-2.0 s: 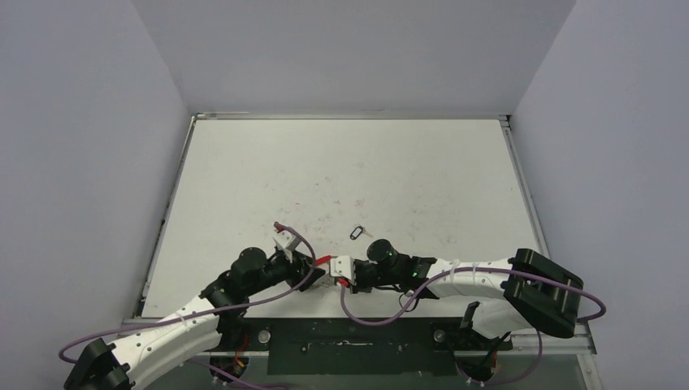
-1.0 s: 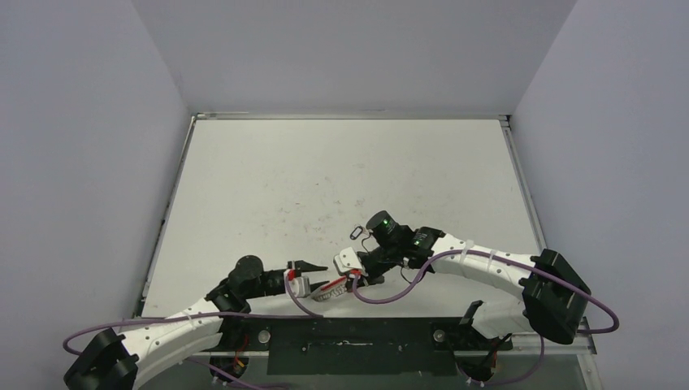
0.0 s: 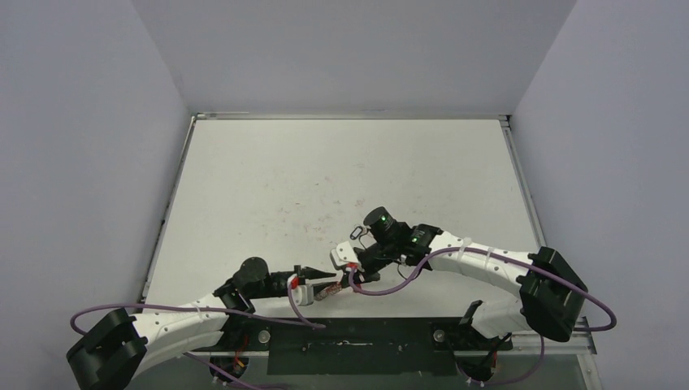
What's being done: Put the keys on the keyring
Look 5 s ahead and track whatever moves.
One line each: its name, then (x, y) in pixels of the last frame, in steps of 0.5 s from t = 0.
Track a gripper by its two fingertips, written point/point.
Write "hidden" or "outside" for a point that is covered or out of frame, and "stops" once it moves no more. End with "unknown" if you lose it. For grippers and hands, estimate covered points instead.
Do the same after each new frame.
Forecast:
large metal keyring with red grip: (331, 290) (332, 287) (338, 287) (344, 283) (347, 282) (348, 283) (347, 284) (347, 284) (347, 284) (344, 284) (337, 286)
key with red tag: (346, 284) (349, 289) (351, 266) (354, 260) (356, 261) hidden hidden hidden hidden (354, 267) (338, 275)
robot's left gripper: (336, 274)/(337, 281) (338, 277)/(338, 280) (335, 267)/(336, 270) (332, 264)/(334, 270) (329, 252)/(339, 270) (350, 251)/(359, 261) (365, 259)/(371, 265) (361, 262)/(366, 267) (359, 262)/(361, 264) (356, 260)/(357, 262) (343, 262)/(345, 263)
robot's right gripper: (342, 285)/(341, 283) (341, 286)/(340, 283) (343, 271)/(341, 261) (346, 264)/(346, 245) (365, 261)/(376, 237) (376, 248)/(394, 231) (387, 238)/(408, 228) (387, 235)/(408, 227) (386, 237)/(407, 228) (383, 241)/(402, 229) (372, 247)/(383, 229)

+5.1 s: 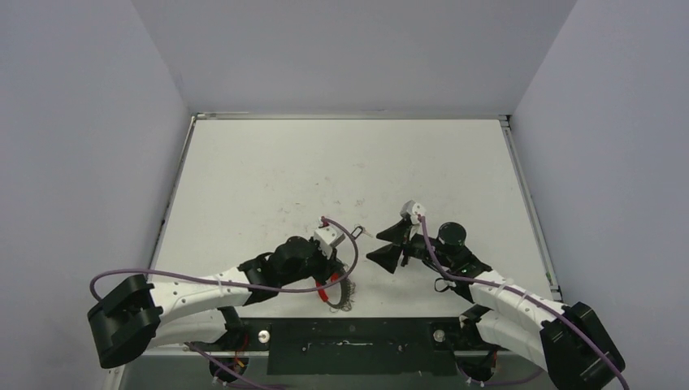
robot's left gripper: (342, 262)/(343, 264) (331, 264)/(332, 266) (330, 269)/(331, 271) (330, 270)/(331, 273) stops
robot's right gripper: (367, 254)/(376, 236) (352, 271)/(355, 253) (335, 274)/(336, 260) (337, 274)/(337, 271) (344, 281)/(344, 263) (340, 276)/(340, 264) (337, 281)/(337, 266) (336, 284)/(335, 264) (338, 274)/(339, 272) stops

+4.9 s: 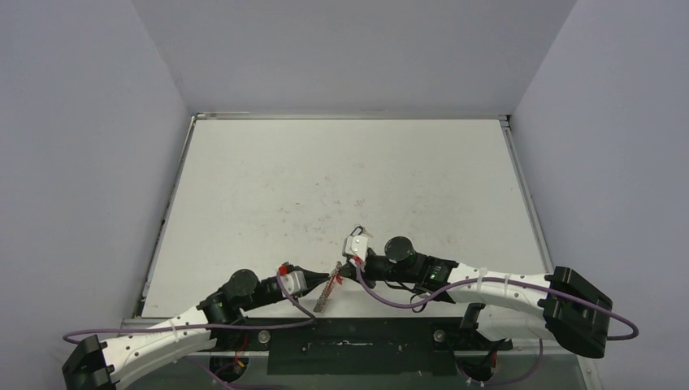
robot's right gripper: (339, 272)/(339, 269) (335, 269)/(342, 253) (337, 280)/(338, 265) (331, 282)/(331, 278) (332, 279)/(332, 277) (339, 270)/(339, 267) (344, 278)/(344, 276) (343, 277)/(343, 275) (343, 277)/(343, 275) (343, 278)/(343, 276) (354, 272)/(356, 256)

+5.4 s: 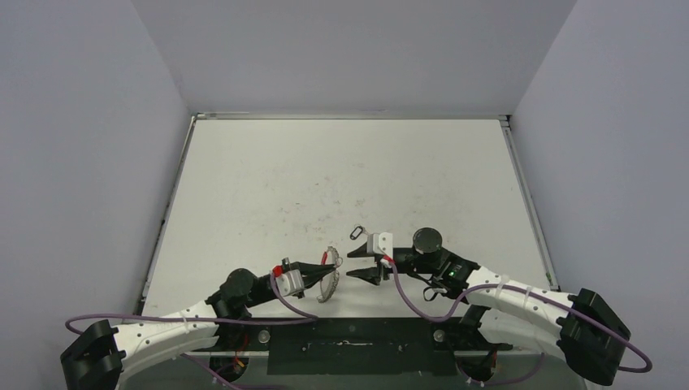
large metal keyring with red grip: (328, 274) (328, 275) (330, 275) (333, 275) (343, 275) (350, 282) (350, 289) (348, 290) (348, 290) (347, 288) (348, 283)
robot's left gripper: (335, 265)/(336, 267) (335, 266)/(336, 269) (335, 266)/(336, 269) (335, 266)/(335, 268) (328, 260)/(333, 274) (332, 266)/(336, 278) (350, 264)/(353, 273) (359, 268)/(360, 276) (361, 273)/(361, 276) (356, 273)/(356, 275) (353, 270)/(354, 273)
robot's right gripper: (346, 272)/(346, 256) (339, 272)/(339, 265) (336, 271)/(336, 262) (335, 269)/(335, 267) (342, 267)/(342, 264) (351, 265)/(351, 263) (364, 273)/(364, 271) (361, 274)/(362, 272) (362, 275)/(362, 270) (364, 272)/(366, 255) (357, 274)/(358, 261)

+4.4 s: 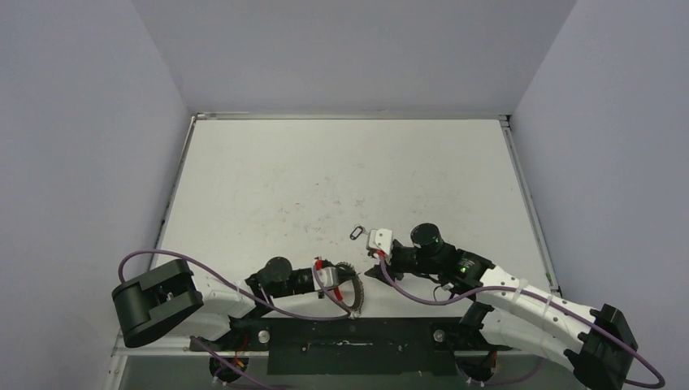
large metal keyring with red grip: (347, 289) (348, 284) (349, 282) (349, 281) (354, 268) (380, 233) (396, 225) (400, 235) (397, 242) stops
key with red tag: hidden hidden hidden hidden hidden (396, 221) (403, 226) (409, 235) (405, 239) stops
robot's left gripper: (356, 273)/(357, 275) (353, 270)/(354, 273) (352, 271)/(352, 274) (351, 272)/(351, 275) (338, 249)/(349, 279) (311, 236)/(335, 263) (324, 219)/(344, 239) (344, 220)/(350, 233) (351, 219)/(353, 229) (361, 217)/(362, 225) (362, 224)/(362, 226)
robot's right gripper: (365, 272)/(367, 255) (358, 275)/(359, 262) (353, 274)/(353, 268) (352, 275)/(352, 272) (358, 263)/(359, 260) (384, 219)/(386, 217) (404, 215)/(406, 214) (405, 223)/(407, 221) (403, 229)/(405, 228) stops

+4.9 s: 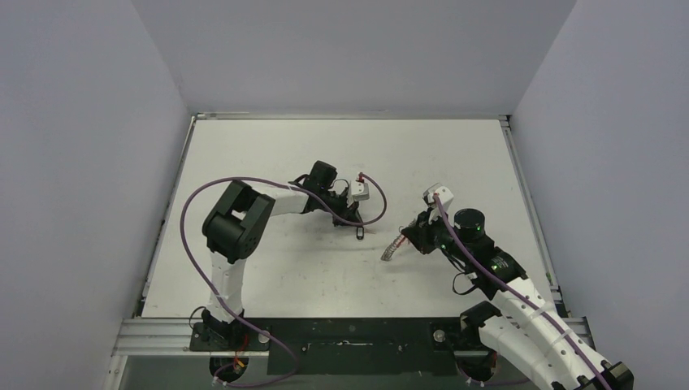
large metal keyring with red grip: (396, 242) (390, 247) (385, 251) (368, 266) (350, 282) (344, 278) (340, 274) stops
key with black tag: (360, 231) (351, 228) (342, 225) (334, 230) (326, 235) (324, 244) (320, 249) (324, 260) (330, 268) stops
key with red tag: (404, 240) (398, 243) (392, 246) (372, 258) (351, 271) (345, 272) stops
robot's left gripper: (362, 224)/(362, 225) (355, 228)/(356, 229) (338, 216)/(339, 217) (315, 228)/(317, 229) (321, 226)/(323, 226) (327, 243)/(329, 245) (321, 239)/(323, 241) (331, 256)/(332, 259) (335, 261)/(336, 264) stops
robot's right gripper: (403, 230)/(405, 229) (401, 232)/(403, 231) (389, 240)/(391, 239) (367, 251)/(368, 249) (347, 264)/(348, 262) (338, 262)/(339, 260) (338, 261)/(339, 259) (337, 265)/(337, 263) stops

